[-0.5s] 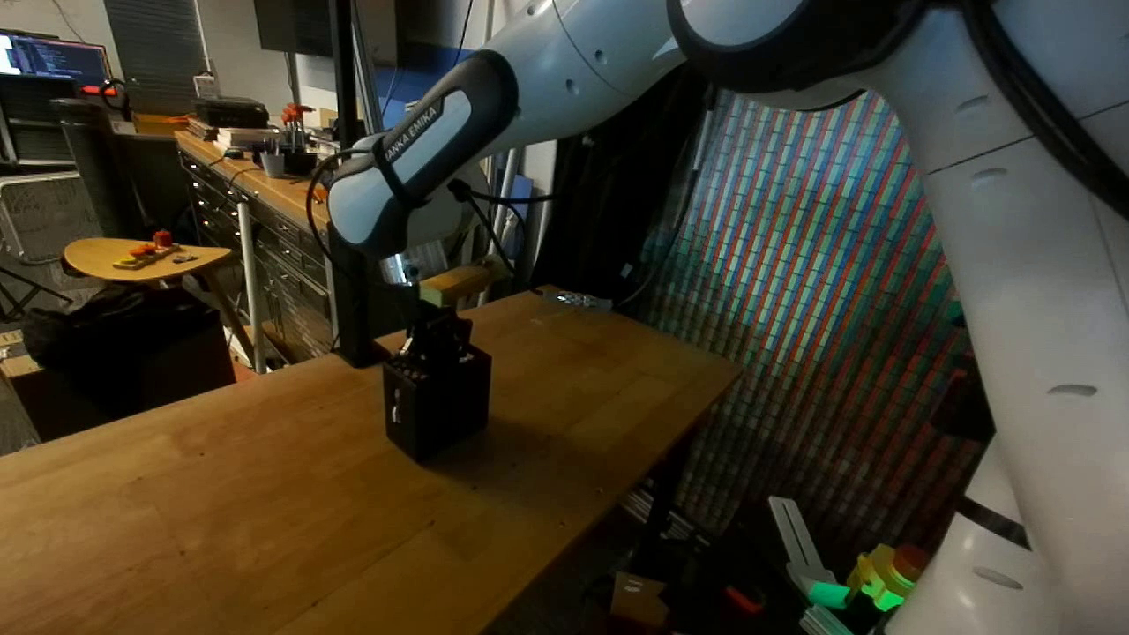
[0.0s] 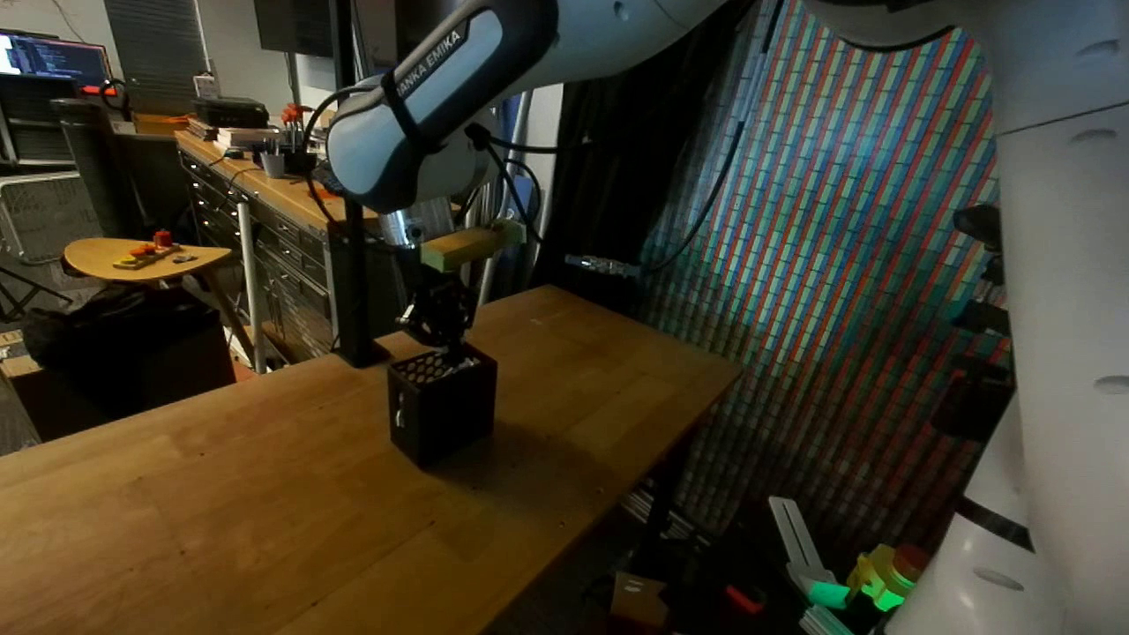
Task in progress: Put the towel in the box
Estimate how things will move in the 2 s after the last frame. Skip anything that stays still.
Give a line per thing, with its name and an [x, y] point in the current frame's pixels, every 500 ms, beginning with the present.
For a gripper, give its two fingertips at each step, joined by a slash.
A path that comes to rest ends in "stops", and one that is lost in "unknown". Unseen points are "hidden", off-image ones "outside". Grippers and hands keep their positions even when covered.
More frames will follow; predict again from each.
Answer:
gripper: [460, 361]/[454, 365] [475, 310]/[468, 313] [466, 294]/[457, 296] [424, 291]/[410, 292] [441, 301]/[405, 305]

